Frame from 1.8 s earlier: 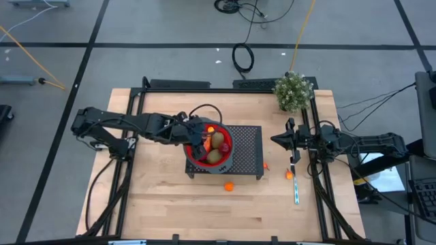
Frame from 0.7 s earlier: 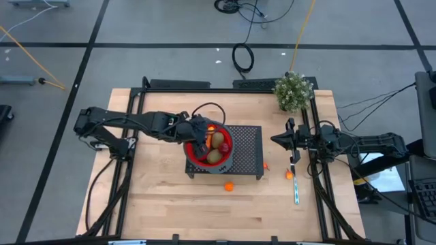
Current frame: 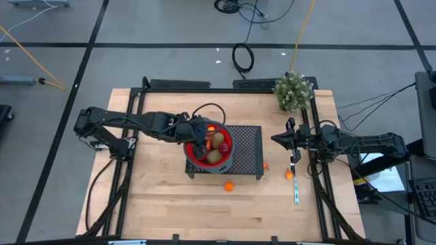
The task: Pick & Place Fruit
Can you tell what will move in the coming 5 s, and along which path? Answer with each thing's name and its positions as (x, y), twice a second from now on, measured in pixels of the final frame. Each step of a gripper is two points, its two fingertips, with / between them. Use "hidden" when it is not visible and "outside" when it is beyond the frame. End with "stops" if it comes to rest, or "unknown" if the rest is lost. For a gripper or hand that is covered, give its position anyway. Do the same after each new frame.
small orange pear-shaped fruit: (206, 142) hidden (195, 142) stops
robot's left gripper: (201, 130)/(207, 141) (197, 126)/(204, 139) (193, 122)/(200, 133) (191, 122)/(196, 131) (193, 128)/(194, 128) (195, 131)/(195, 132) (189, 130)/(189, 130) (179, 131)/(179, 131) (176, 135)/(176, 135) (174, 138)/(174, 138) (172, 140)/(172, 140)

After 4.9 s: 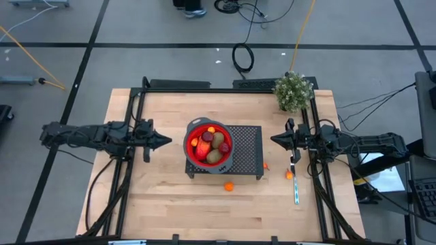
robot's right gripper: (271, 138)/(271, 138) (271, 137)/(271, 137) (272, 141)/(272, 141) (274, 150)/(274, 150) (282, 164)/(282, 164) (291, 177)/(291, 177) (295, 179)/(295, 179) (299, 180)/(296, 175) (300, 182)/(295, 173) (297, 183)/(292, 175) (296, 181)/(290, 173)

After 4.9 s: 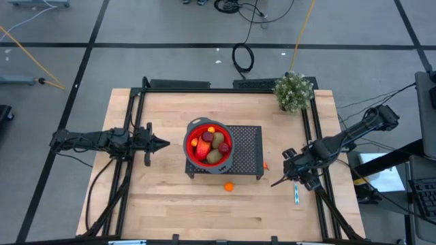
robot's right gripper: (296, 181)/(290, 173) (294, 182)/(293, 173) (291, 180)/(296, 174) (288, 177)/(296, 174) (286, 177)/(295, 175) (284, 178)/(292, 177) (283, 176)/(291, 175) (282, 173)/(290, 173) (283, 175)/(288, 175) (281, 176)/(285, 175) (275, 177)/(278, 177)

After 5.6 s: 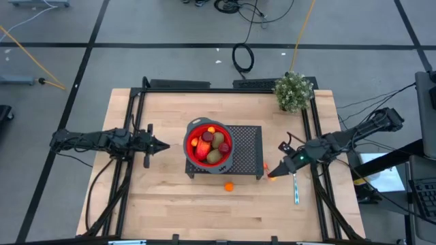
small orange pear-shaped fruit: (273, 177) (268, 170) (266, 157) (268, 150) (266, 149) (256, 145) (243, 139) (229, 136) (222, 141) (220, 142) (220, 145)
robot's right gripper: (268, 176)/(269, 176) (265, 169)/(265, 169) (264, 158)/(263, 154) (267, 154)/(266, 147) (267, 153)/(267, 147) (257, 150)/(257, 143) (239, 138)/(240, 132) (226, 137)/(227, 132) (220, 143)/(220, 139) (216, 146)/(217, 141) (217, 150)/(218, 145)

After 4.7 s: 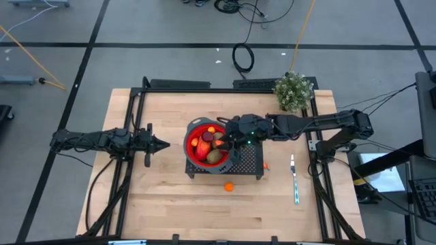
robot's left gripper: (170, 145)/(170, 145) (170, 145)/(170, 145) (170, 143)/(170, 144) (156, 126)/(156, 127) (172, 125)/(172, 126) (193, 128)/(192, 133) (209, 135)/(207, 146) (213, 137)/(211, 149) (212, 137)/(212, 143) (212, 141)/(212, 141) (212, 142)/(212, 142)
robot's right gripper: (217, 146)/(218, 142) (218, 151)/(219, 146) (218, 153)/(218, 148) (213, 151)/(213, 145) (212, 146)/(212, 141) stops

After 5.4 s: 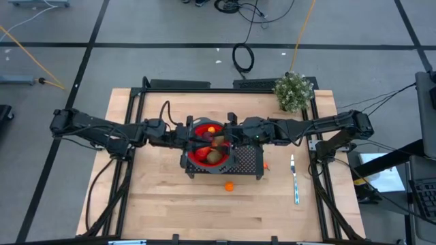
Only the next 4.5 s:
small orange pear-shaped fruit: (213, 143) (210, 144) (207, 145) (204, 146) (205, 147) (203, 146) (200, 145) (203, 147) (202, 148) (199, 149)
robot's left gripper: (212, 144)/(212, 144) (208, 140)/(208, 140) (204, 141)/(204, 141) (204, 142)/(204, 142) (204, 145)/(204, 145) (203, 145)/(203, 145) (201, 140)/(201, 140) (205, 145)/(205, 145) stops
robot's right gripper: (210, 146)/(211, 135) (215, 149)/(215, 138) (221, 149)/(221, 140) (224, 147)/(224, 145) (233, 142)/(233, 142) (252, 140)/(252, 140) (267, 139)/(267, 139) (276, 140)/(276, 140) (274, 145)/(274, 145) (274, 144)/(274, 144)

